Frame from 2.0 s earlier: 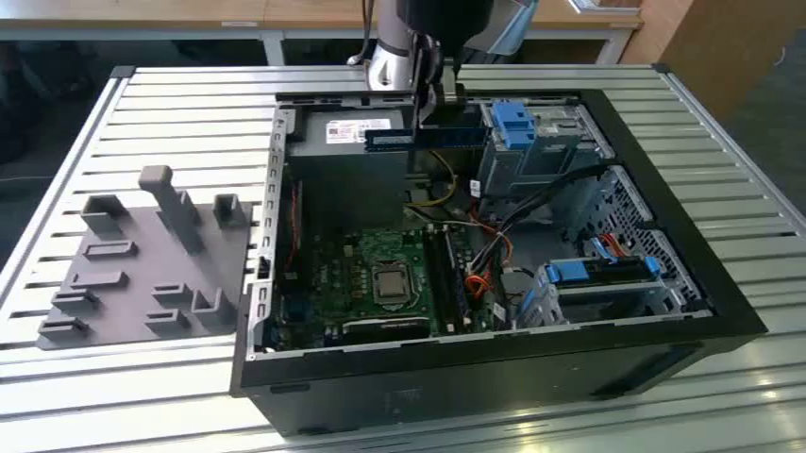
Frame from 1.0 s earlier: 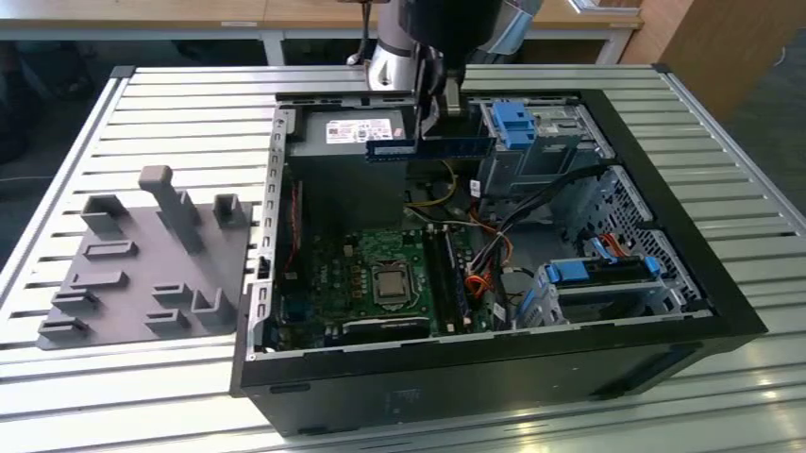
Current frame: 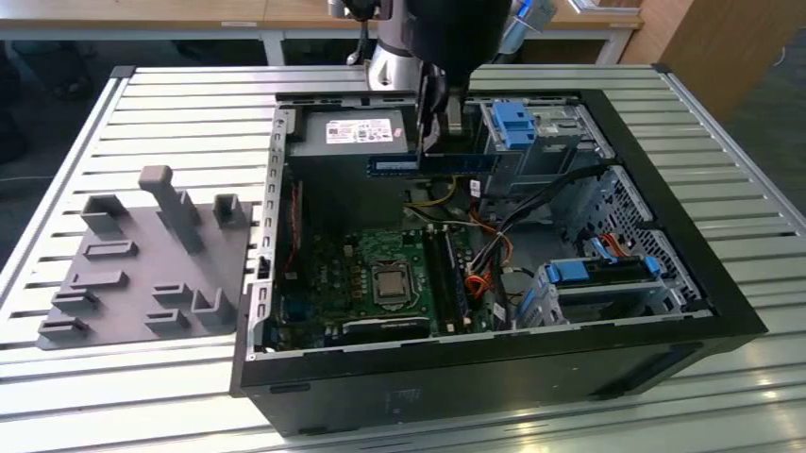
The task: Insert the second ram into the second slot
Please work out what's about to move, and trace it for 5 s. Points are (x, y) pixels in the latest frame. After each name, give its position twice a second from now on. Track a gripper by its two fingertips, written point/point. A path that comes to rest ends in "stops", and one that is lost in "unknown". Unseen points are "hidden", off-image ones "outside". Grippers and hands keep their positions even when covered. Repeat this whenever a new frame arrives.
blue RAM stick: (432, 165) (431, 168) (431, 172) (431, 175) (431, 177) (431, 178) (431, 180) (431, 182) (432, 184) stops
gripper: (427, 178)/(428, 181) (426, 183)/(427, 186) (426, 187)/(427, 190) (426, 189)/(427, 192) (426, 190)/(427, 193) (426, 191)/(427, 194) (426, 192)/(426, 195) (427, 194)/(426, 196) stops

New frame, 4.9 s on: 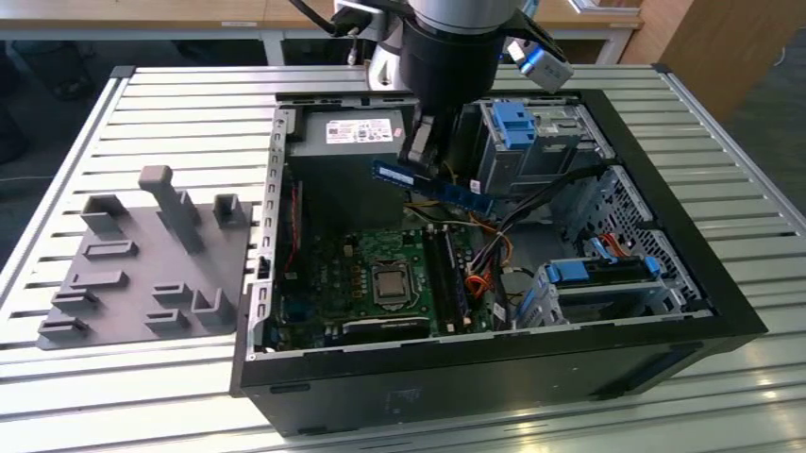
blue RAM stick: (433, 187) (434, 191) (435, 195) (434, 200) (433, 204) (433, 208) (433, 212) (433, 217) (433, 221) (432, 226) (431, 230)
gripper: (427, 199)/(426, 201) (427, 201)/(426, 204) (427, 204)/(425, 206) (427, 207)/(425, 209) (427, 210)/(425, 211) (428, 212)/(425, 214) (428, 215)/(425, 217) (428, 218)/(425, 219) (428, 221)/(425, 222) stops

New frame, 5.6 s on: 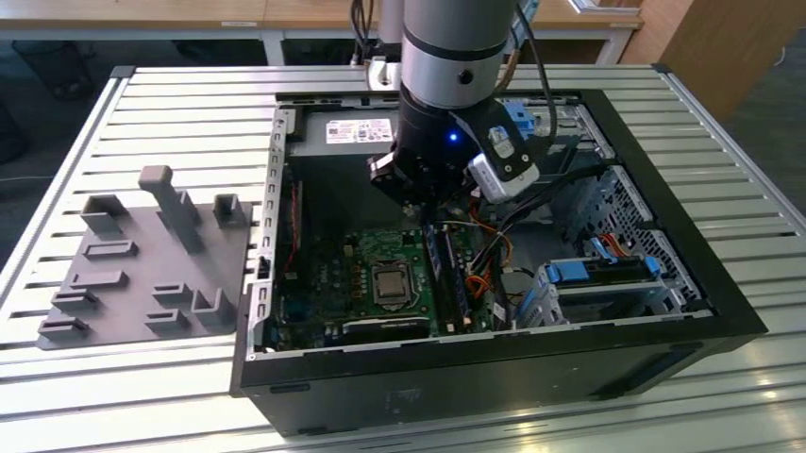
blue RAM stick: (431, 235) (433, 240) (435, 245) (438, 250) (440, 256) (441, 259) (441, 262) (442, 266) stops
gripper: (429, 230)/(426, 231) (433, 233)/(430, 233) (433, 236)/(430, 237) (435, 242)/(431, 243) (439, 247)/(436, 247) (443, 250)/(440, 250) (442, 253)/(439, 253) (442, 258)/(439, 258) (443, 263)/(440, 264) stops

